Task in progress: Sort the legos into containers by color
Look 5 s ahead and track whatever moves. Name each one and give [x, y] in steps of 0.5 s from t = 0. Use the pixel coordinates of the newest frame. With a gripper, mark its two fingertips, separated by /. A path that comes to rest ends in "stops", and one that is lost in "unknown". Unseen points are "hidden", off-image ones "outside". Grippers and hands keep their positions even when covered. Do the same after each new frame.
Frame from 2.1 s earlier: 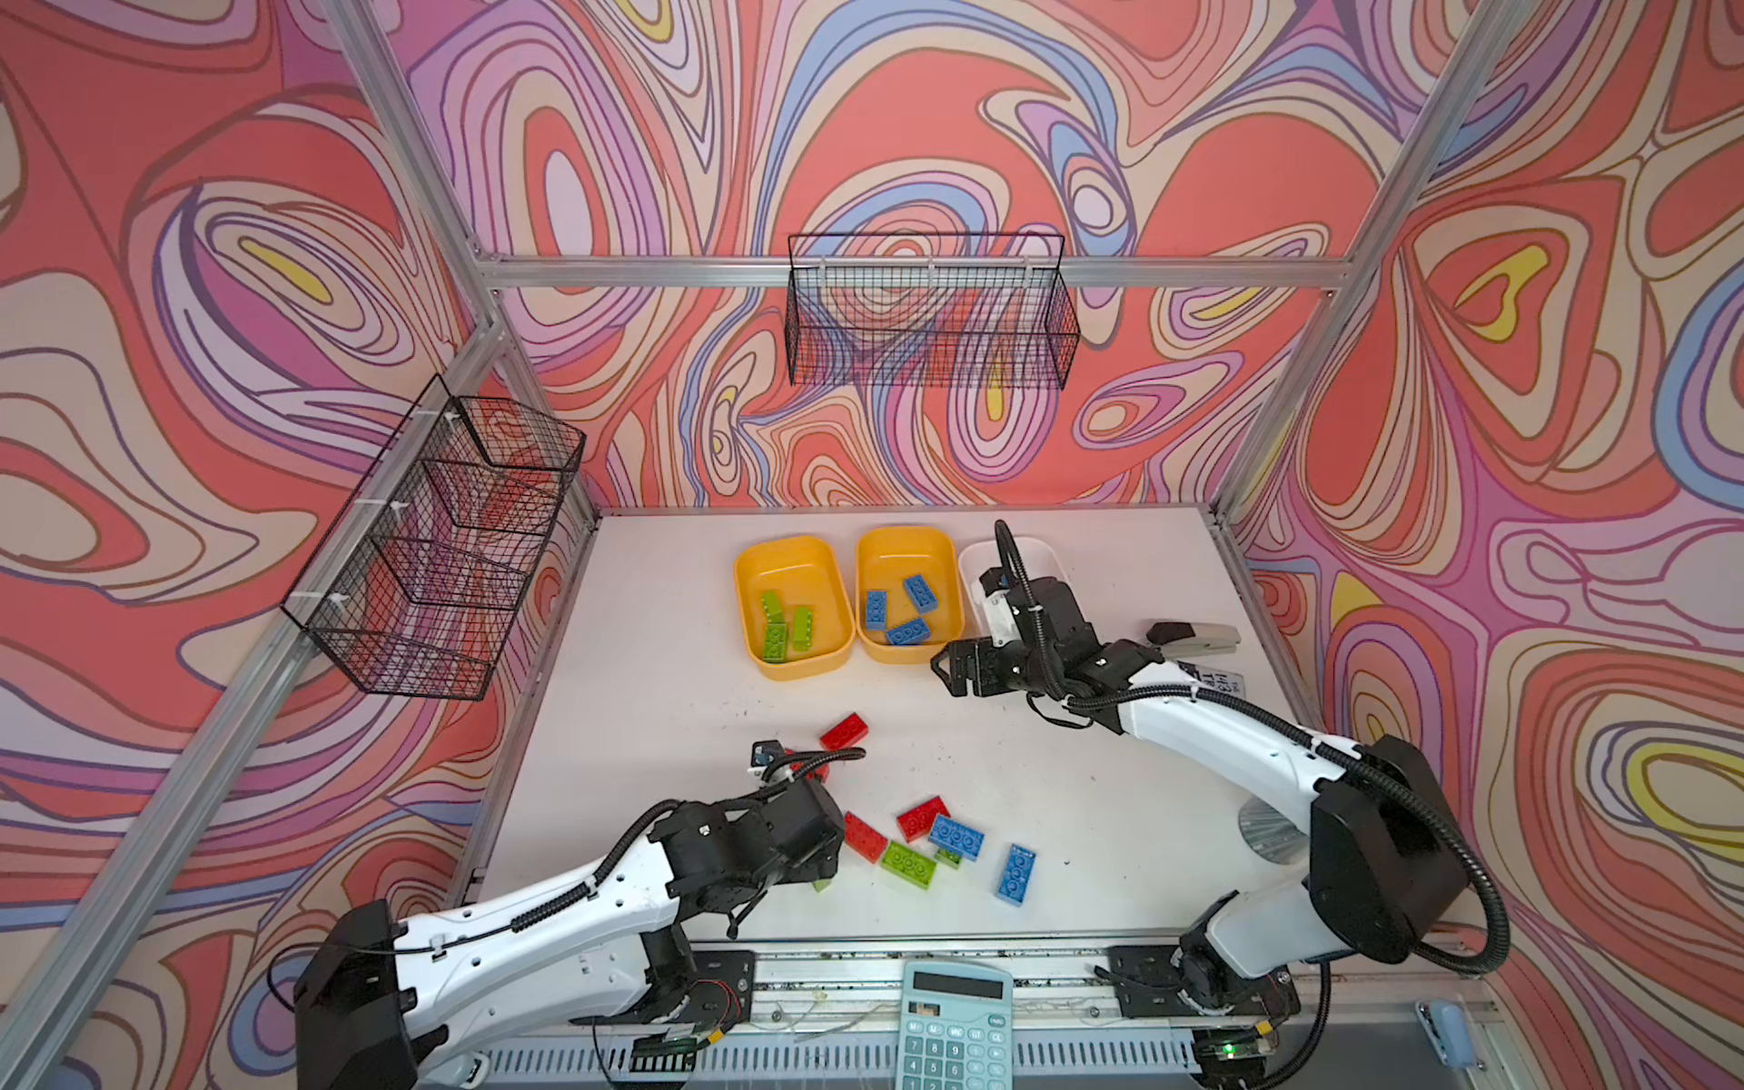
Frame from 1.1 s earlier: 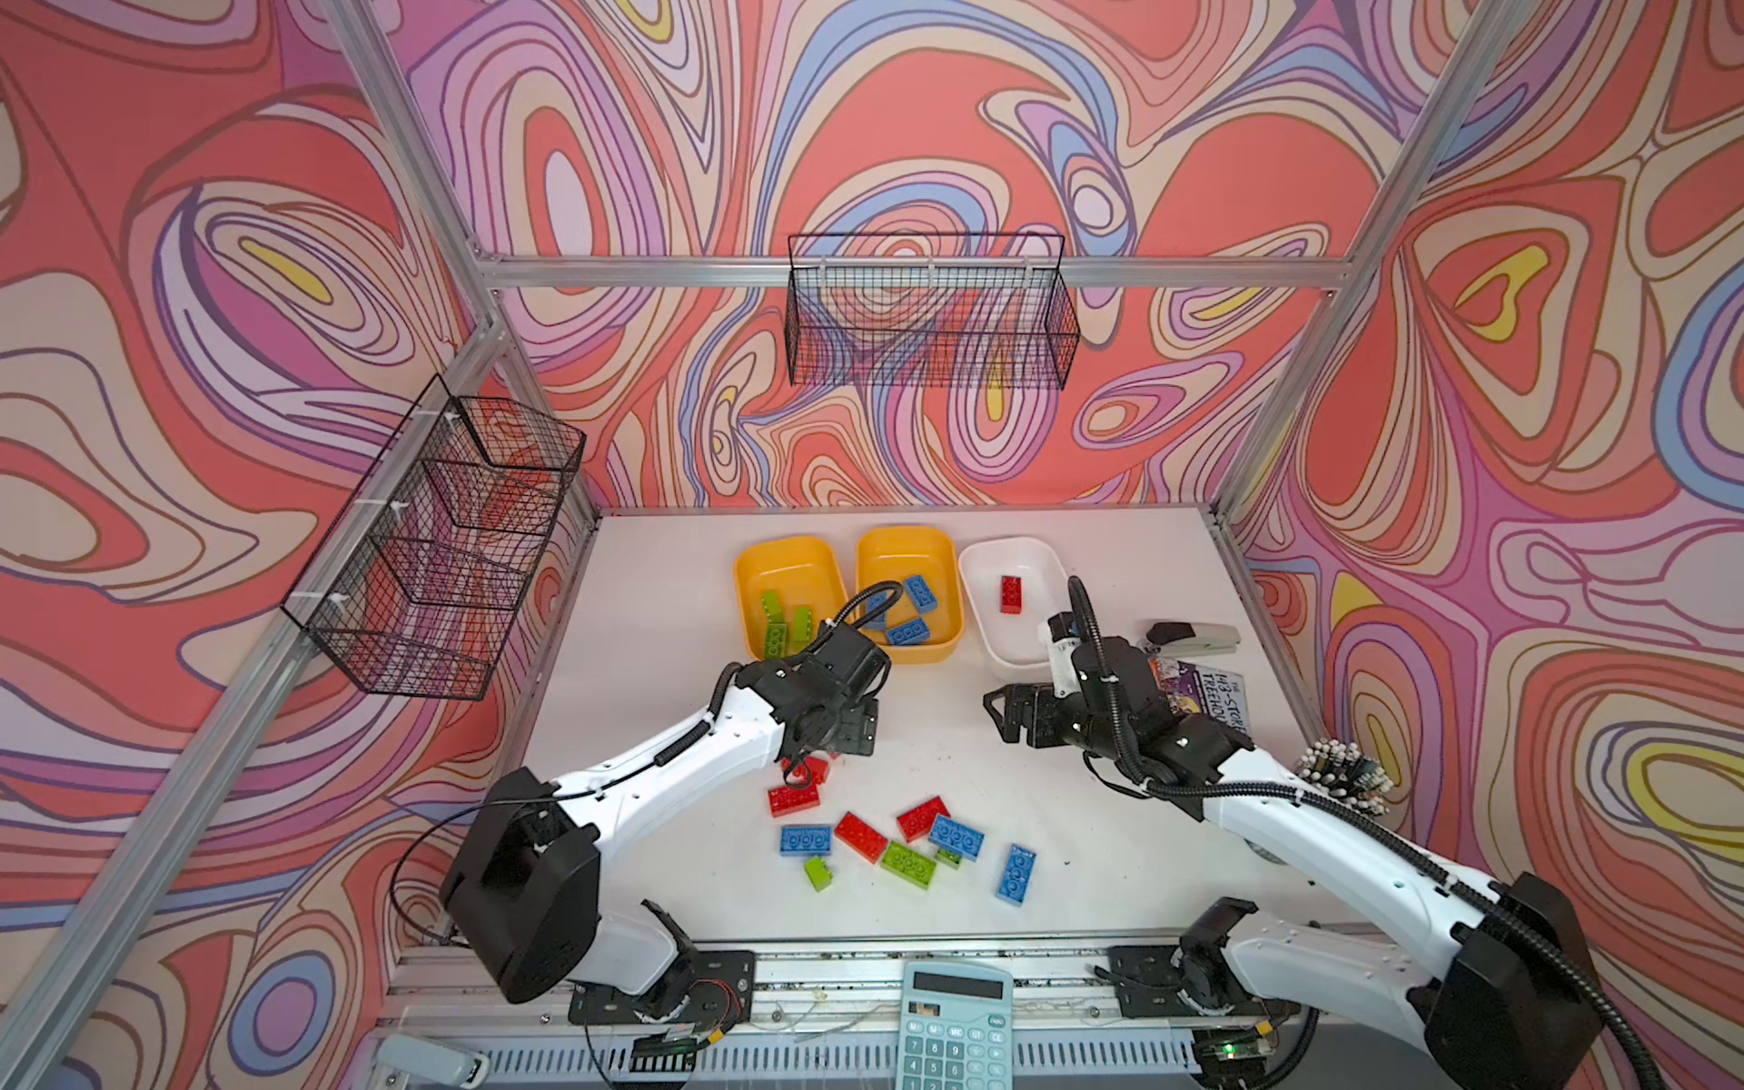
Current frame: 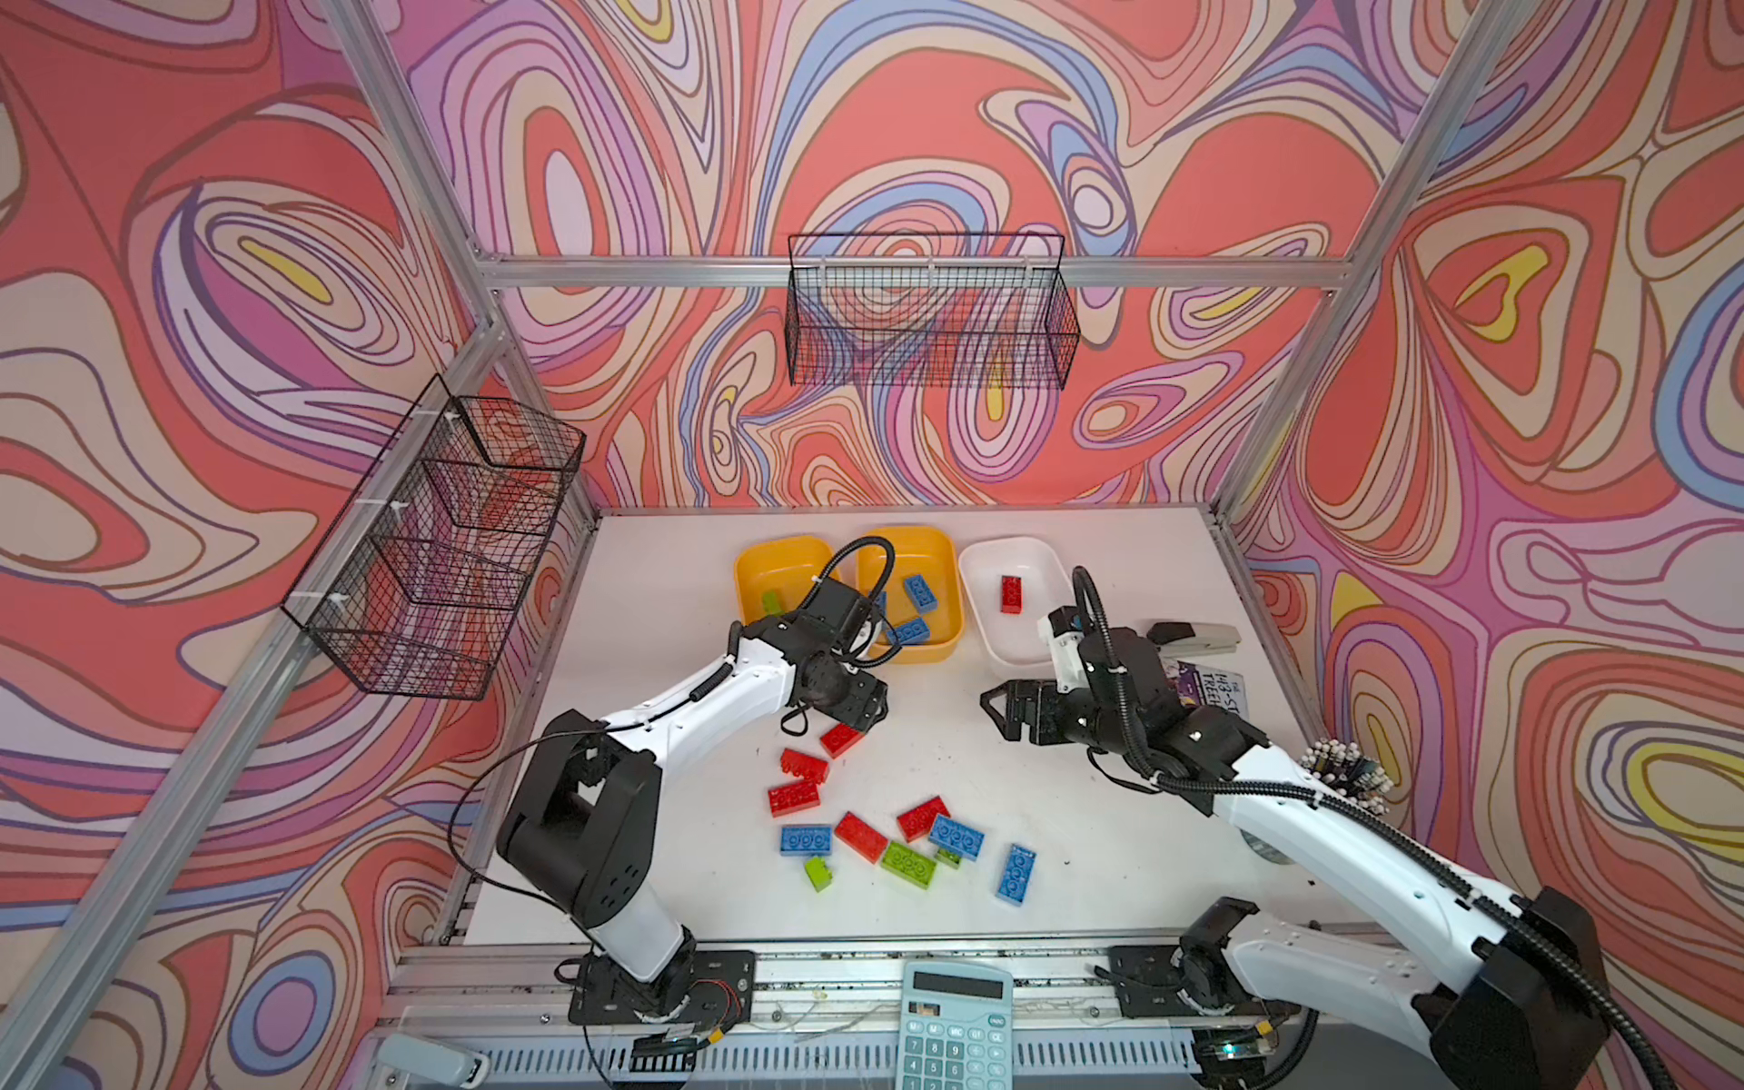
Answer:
red lego brick: [845, 733] [842, 736] hidden hidden [845, 744] [840, 746] [837, 740] [870, 656] [986, 597] [1019, 608] [1031, 629]
robot's left gripper: [826, 686]/[874, 710] [828, 704]/[868, 726] [819, 733]/[855, 751] [828, 737]/[858, 748] [843, 733]/[862, 737] [837, 740]/[851, 742] [831, 732]/[844, 733] [858, 649]/[871, 650] [981, 587]/[992, 588] [1012, 585]/[1036, 583] [978, 605]/[1012, 603]
robot's right gripper: [982, 699]/[1038, 697] [987, 716]/[1042, 715] [988, 716]/[1042, 716] [996, 713]/[1051, 712] [1006, 721]/[1062, 719] [1014, 722]/[1070, 721] [1022, 727]/[1079, 728] [1026, 724]/[1086, 727] [1060, 703]/[1124, 713] [1097, 696]/[1164, 714] [1086, 688]/[1154, 706]

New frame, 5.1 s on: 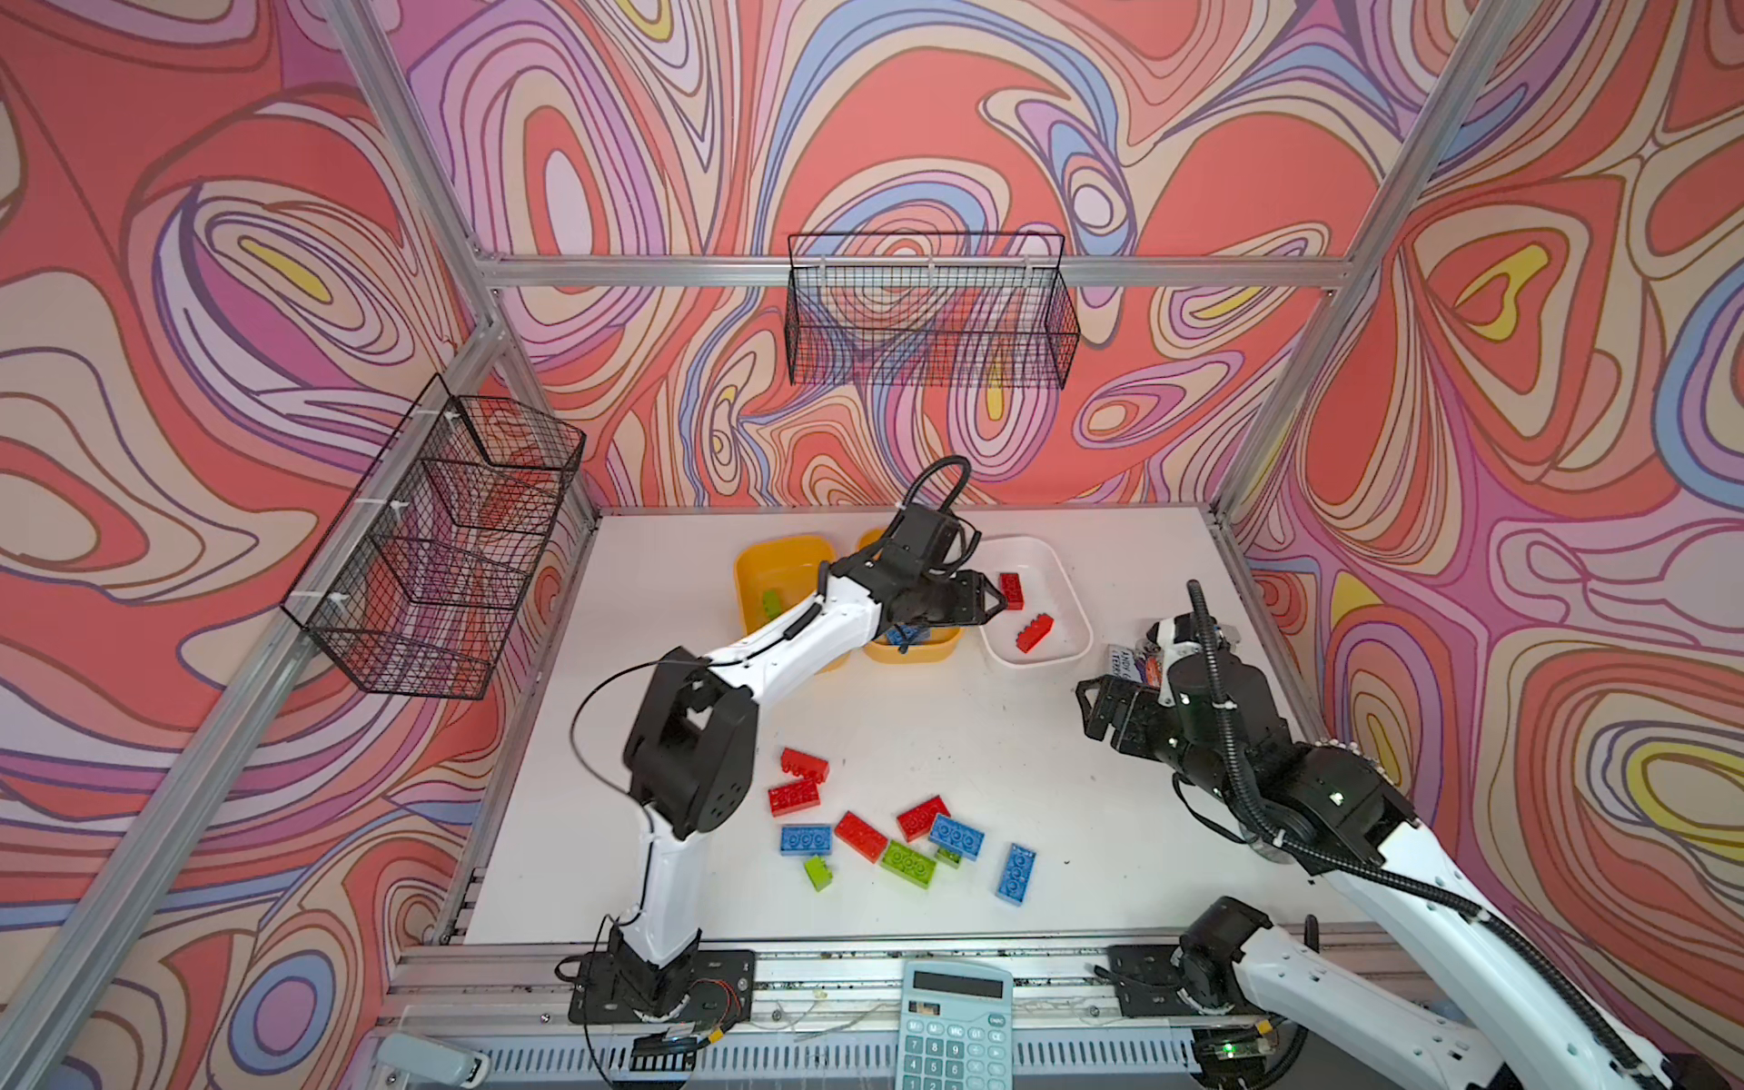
red lego brick: [804, 766] hidden hidden hidden [822, 773] [840, 767] [856, 744] [924, 649] [987, 605] [999, 617] [1006, 624]
robot's left gripper: [962, 608]/[996, 606] [805, 764]/[845, 762] [786, 776]/[824, 769] [795, 760]/[828, 753] [817, 760]/[835, 757] [835, 754]/[845, 754] [841, 742]/[851, 742] [918, 633]/[928, 633] [995, 583]/[1004, 582] [998, 589]/[1033, 583] [873, 664]/[912, 659]
robot's right gripper: [1080, 687]/[1147, 704] [1014, 680]/[1077, 689] [1016, 677]/[1078, 684] [1020, 689]/[1083, 696] [1027, 694]/[1090, 700] [1046, 698]/[1111, 704] [1054, 700]/[1120, 708] [1061, 701]/[1125, 710] [1064, 703]/[1128, 714] [1066, 703]/[1131, 715] [1041, 701]/[1104, 710]

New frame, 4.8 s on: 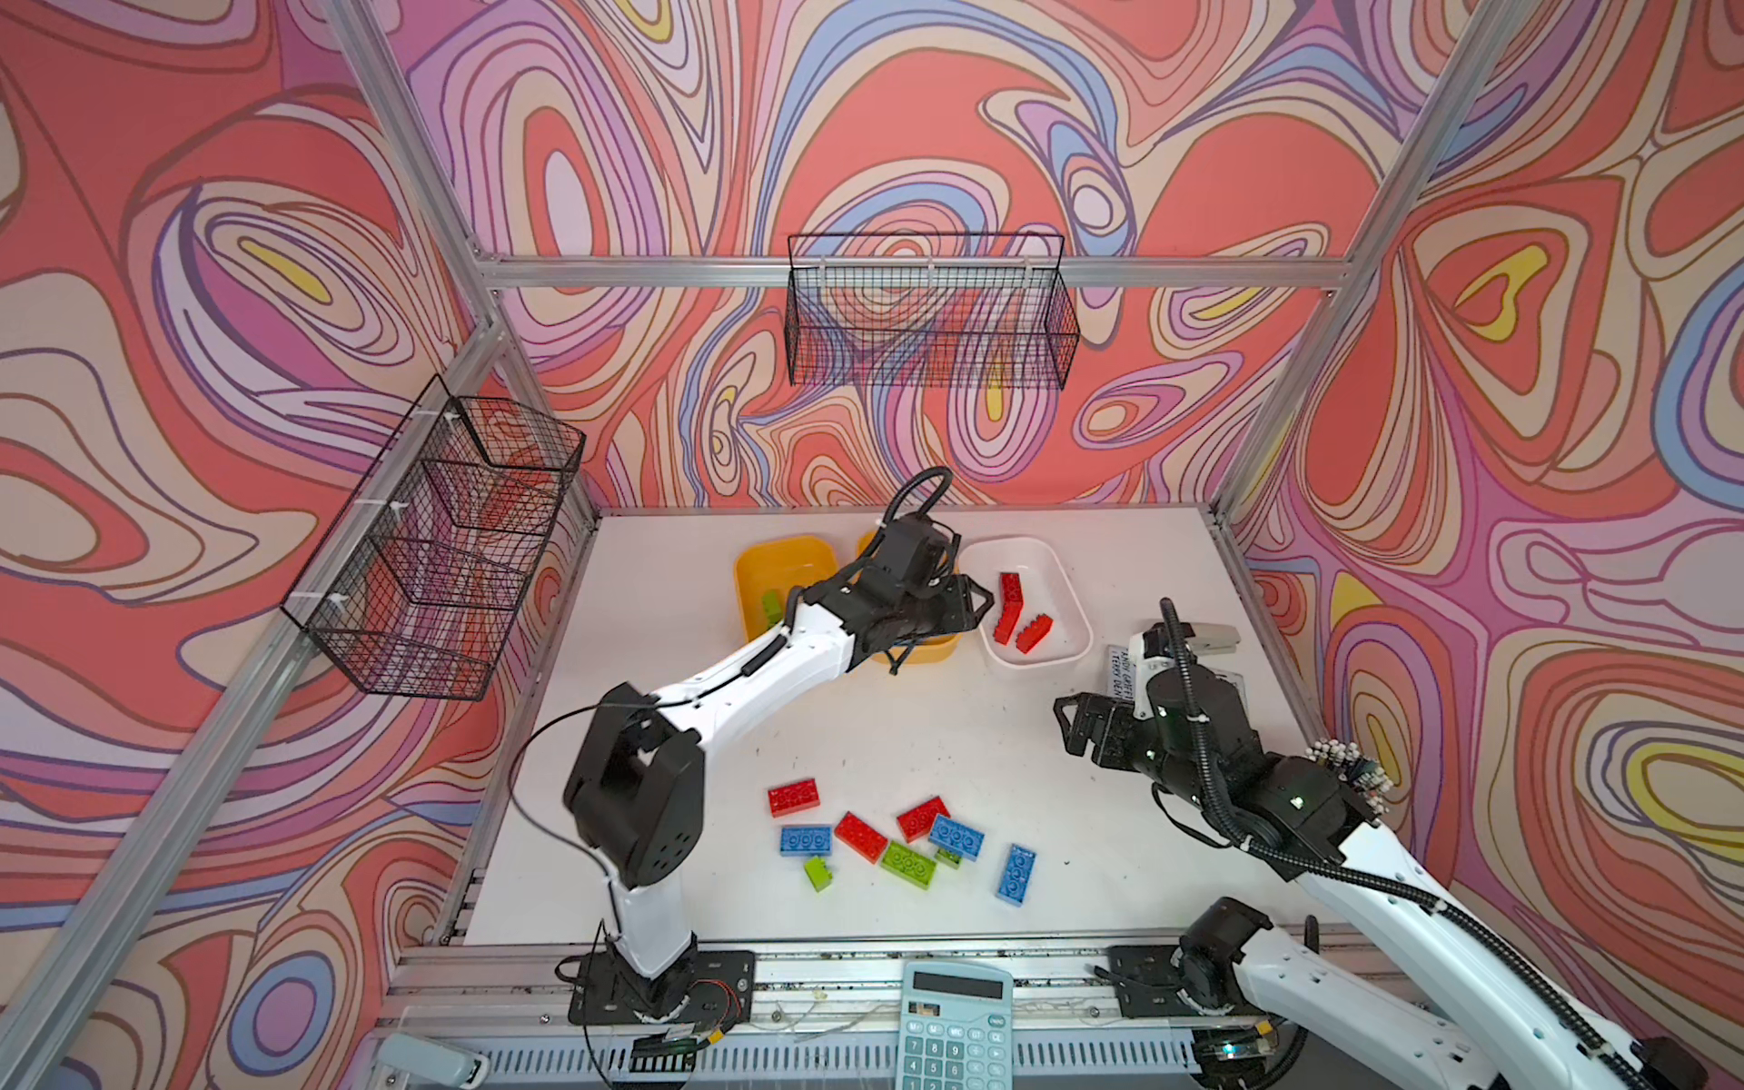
red lego brick: [793, 796] hidden hidden hidden hidden hidden hidden hidden [1016, 580] [1013, 598] [1011, 610]
robot's left gripper: [947, 608]/[982, 603] [790, 765]/[833, 758] [764, 803]/[818, 793] [765, 803]/[812, 792] [779, 795]/[809, 788] [782, 791]/[812, 785] [795, 770]/[825, 765] [846, 691]/[876, 688] [963, 594]/[991, 592] [999, 592]/[1043, 587] [941, 618]/[993, 614]
robot's right gripper: [1057, 703]/[1121, 714] [1018, 700]/[1079, 706] [1019, 694]/[1079, 699] [1019, 699]/[1079, 704] [1017, 704]/[1076, 708] [1017, 704]/[1077, 708] [1025, 703]/[1085, 707] [1043, 704]/[1105, 711] stops

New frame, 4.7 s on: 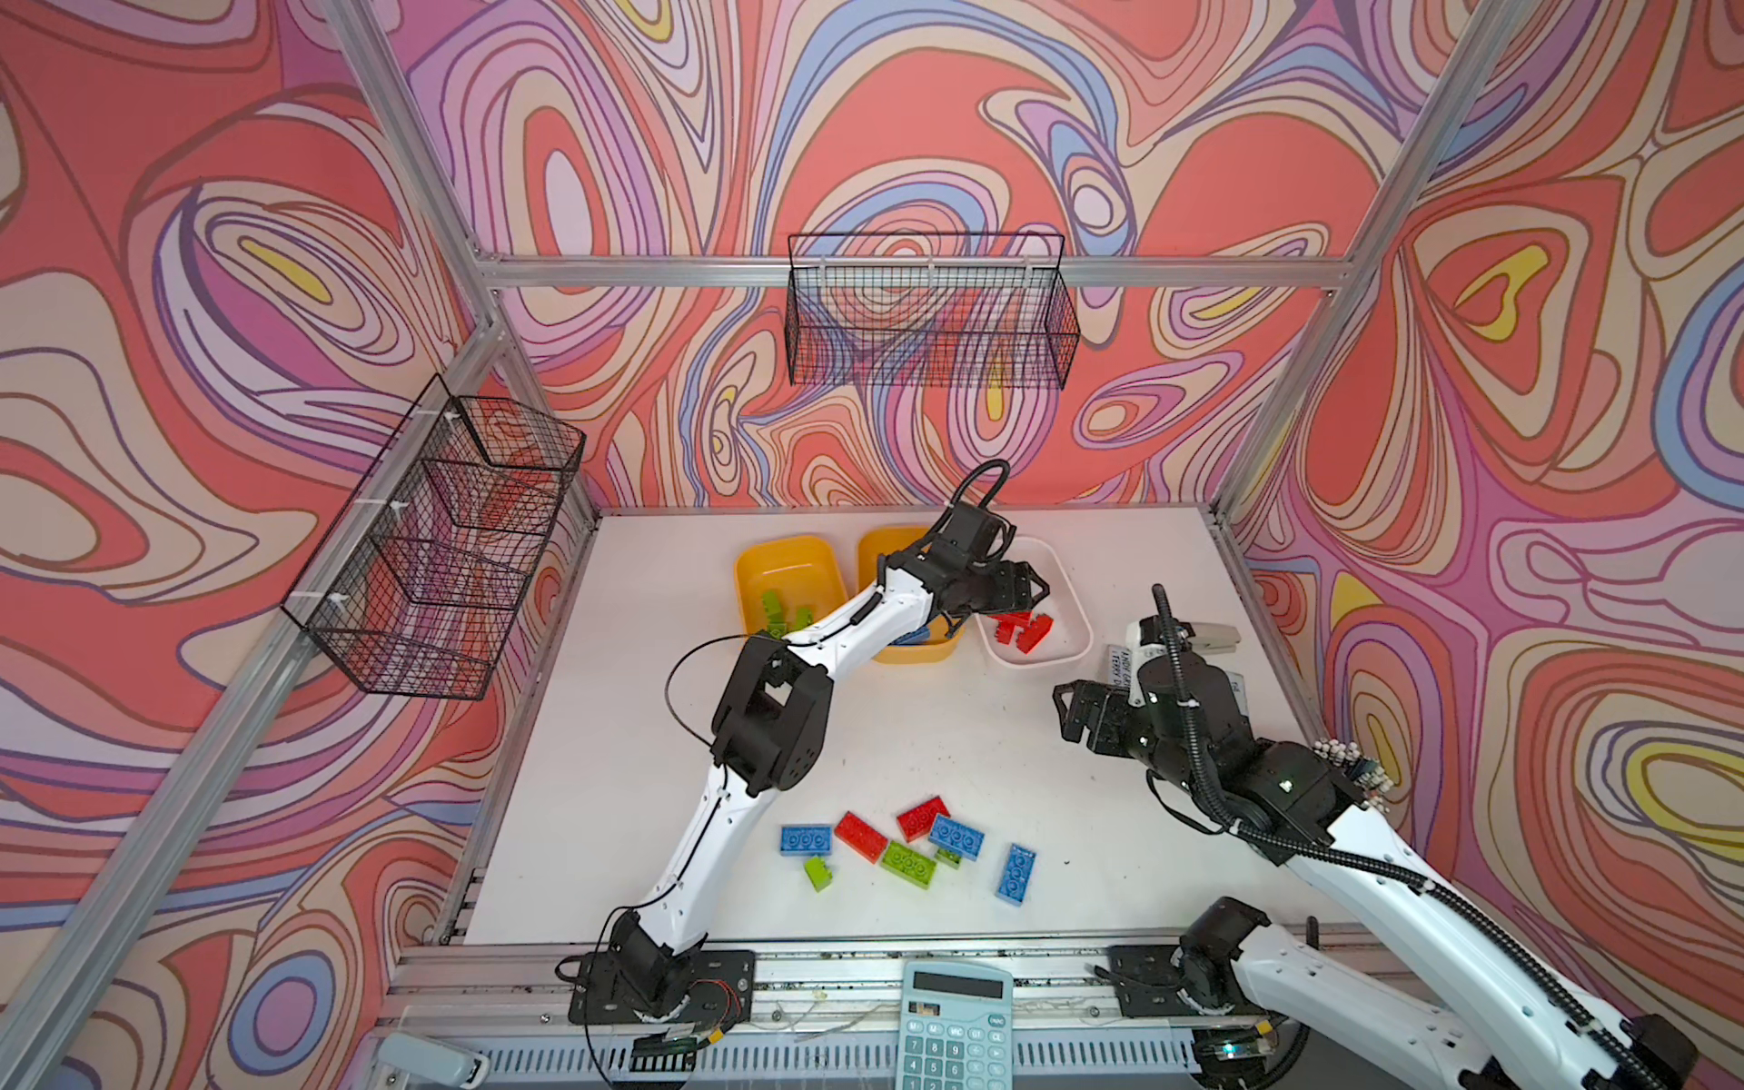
robot's left gripper: [993, 598]/[1041, 592] [883, 667]/[939, 665] [820, 762]/[880, 766] [766, 776]/[835, 770] [730, 807]/[799, 792] [722, 814]/[791, 797] [720, 815]/[790, 798] [716, 817]/[786, 800] [724, 802]/[796, 789] [797, 741]/[868, 738] [789, 735]/[861, 732]
robot's right gripper: [1057, 691]/[1122, 702] [1032, 692]/[1096, 700] [1009, 698]/[1068, 703] [943, 782]/[1002, 772] [894, 800]/[951, 777] [893, 822]/[943, 796] [911, 819]/[939, 804] [908, 791]/[921, 784] [959, 668]/[972, 666] [1011, 578]/[1025, 580] [998, 571]/[1035, 573]

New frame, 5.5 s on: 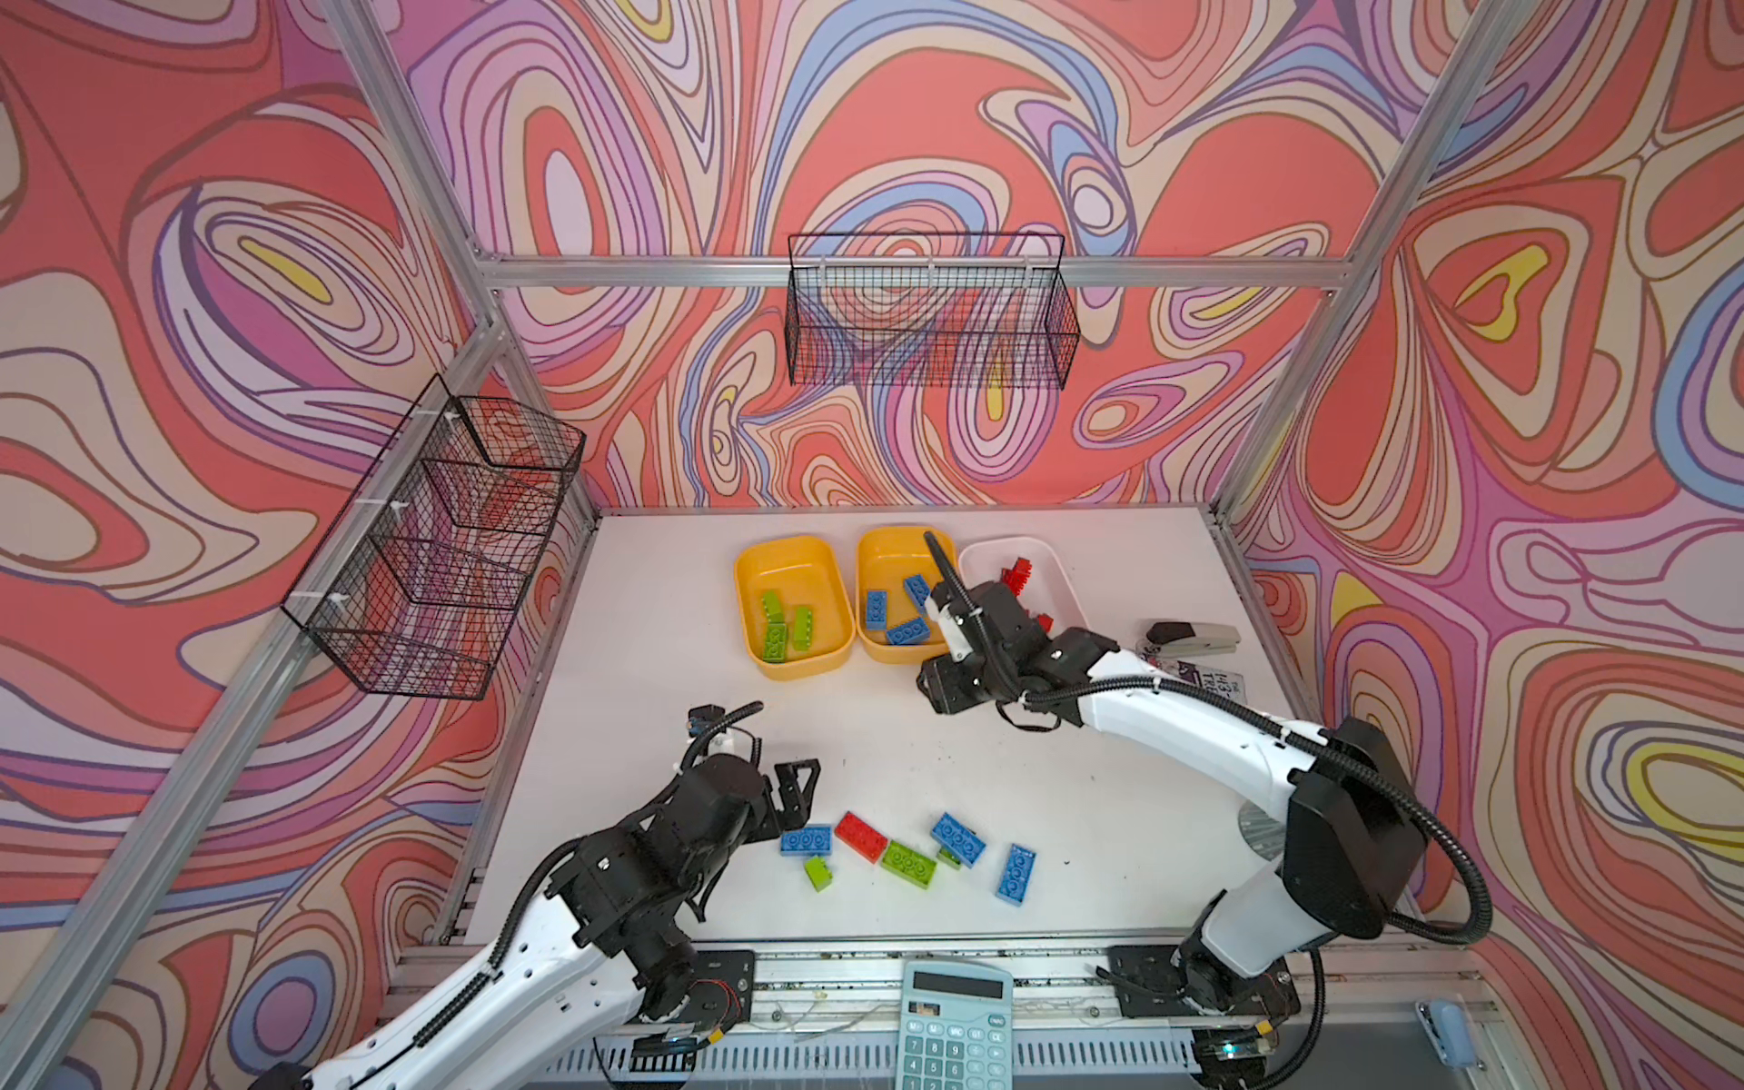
red lego brick: [861, 834] [861, 834] [858, 834] [877, 788] hidden hidden [1033, 608] stops
robot's left gripper: [735, 784]/[804, 770] [703, 832]/[768, 806] [698, 837]/[760, 805] [695, 839]/[760, 808] [745, 789]/[815, 770] [776, 761]/[847, 751] [789, 756]/[860, 750] [746, 789]/[815, 778] [732, 809]/[799, 791] stops
robot's right gripper: [919, 684]/[953, 672] [868, 804]/[897, 783] [847, 851]/[874, 825] [867, 789]/[883, 778] [1015, 571]/[1032, 574] [1013, 574]/[1043, 577] [1003, 619]/[1045, 618] [956, 782]/[993, 766] [934, 838]/[970, 816] [945, 839]/[965, 826] [919, 729]/[938, 721]

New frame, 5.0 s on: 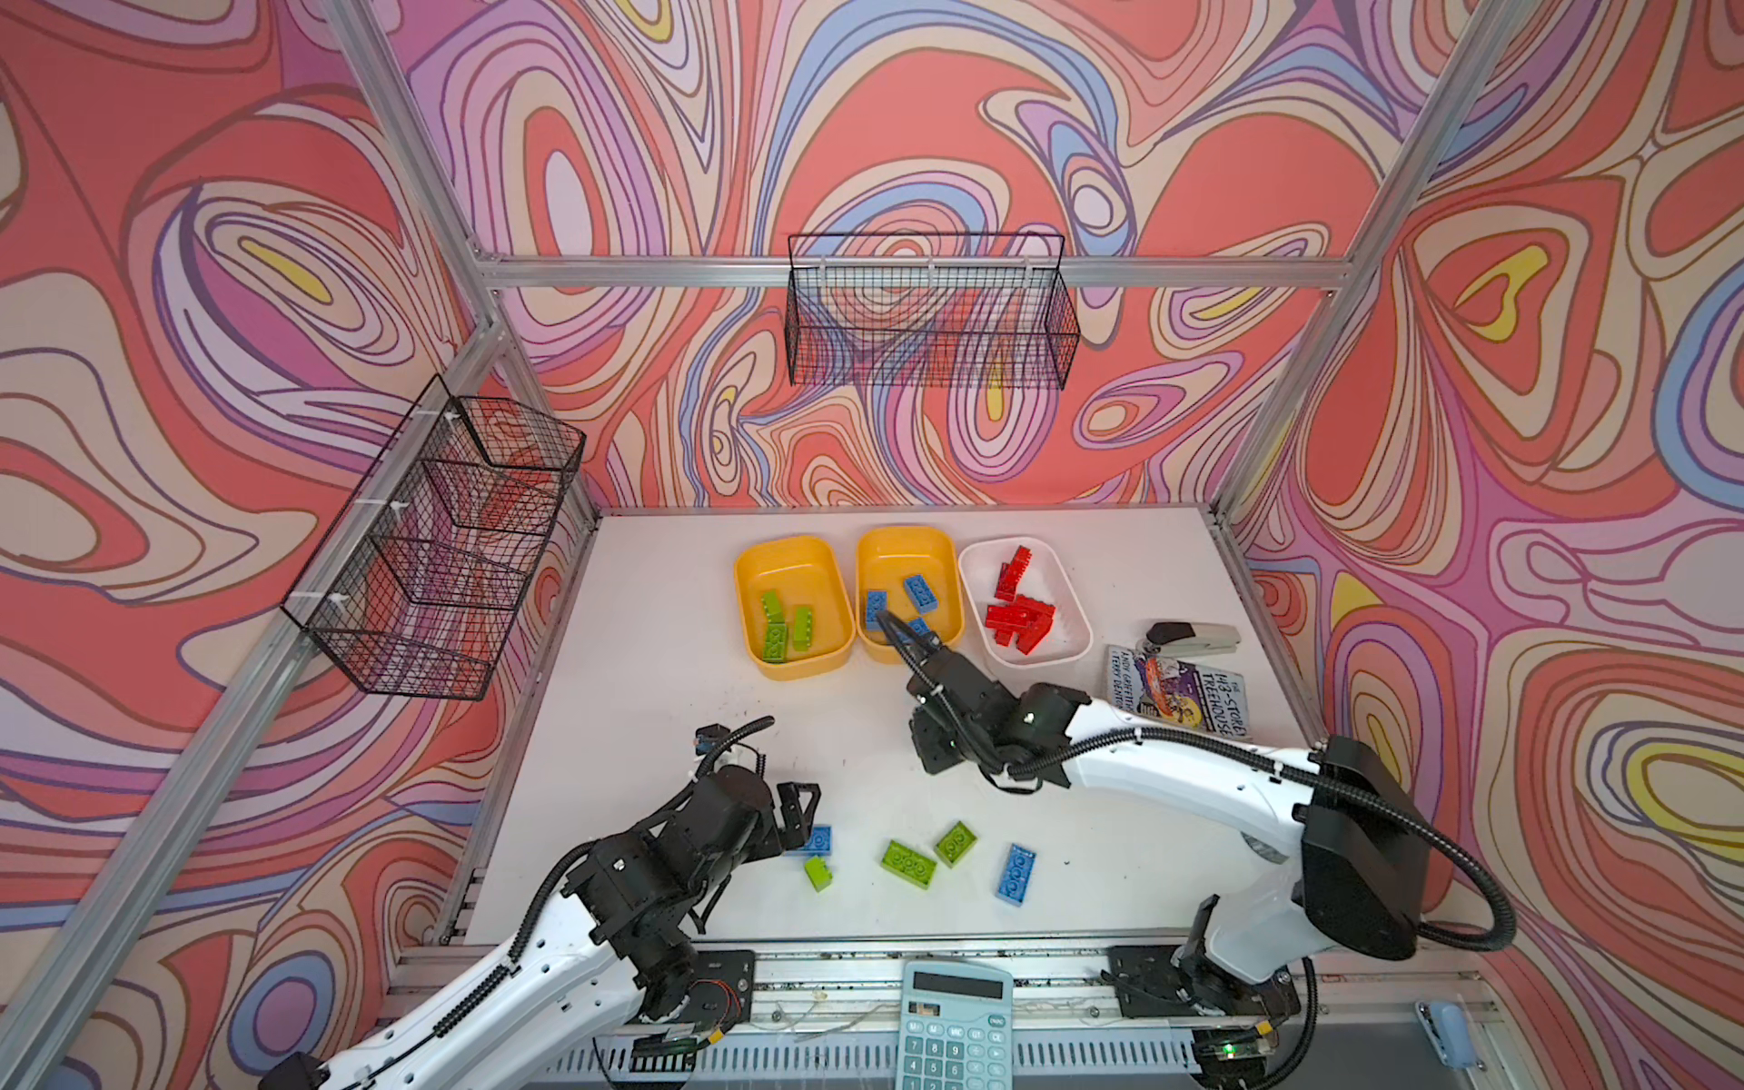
blue lego brick: [1016, 872] [1016, 872] [1016, 872] hidden hidden hidden hidden hidden hidden [905, 610] [905, 610]
robot's left gripper: [736, 812]/[804, 795] [746, 794]/[817, 781] [752, 766]/[822, 753] [804, 764]/[869, 755] [798, 764]/[861, 754] [789, 765]/[853, 755] [785, 766]/[850, 755] [768, 771]/[834, 758] [739, 795]/[805, 772] [727, 844]/[790, 813] [767, 830]/[831, 823]
robot's right gripper: [919, 729]/[938, 721] [889, 587]/[914, 583] [932, 631]/[978, 624] [976, 829]/[1028, 823] [995, 866]/[1050, 868] [990, 867]/[1044, 872] [993, 862]/[1036, 868] [994, 781]/[1015, 784] [920, 597]/[938, 598] [898, 603]/[946, 601] [954, 657]/[1008, 655]

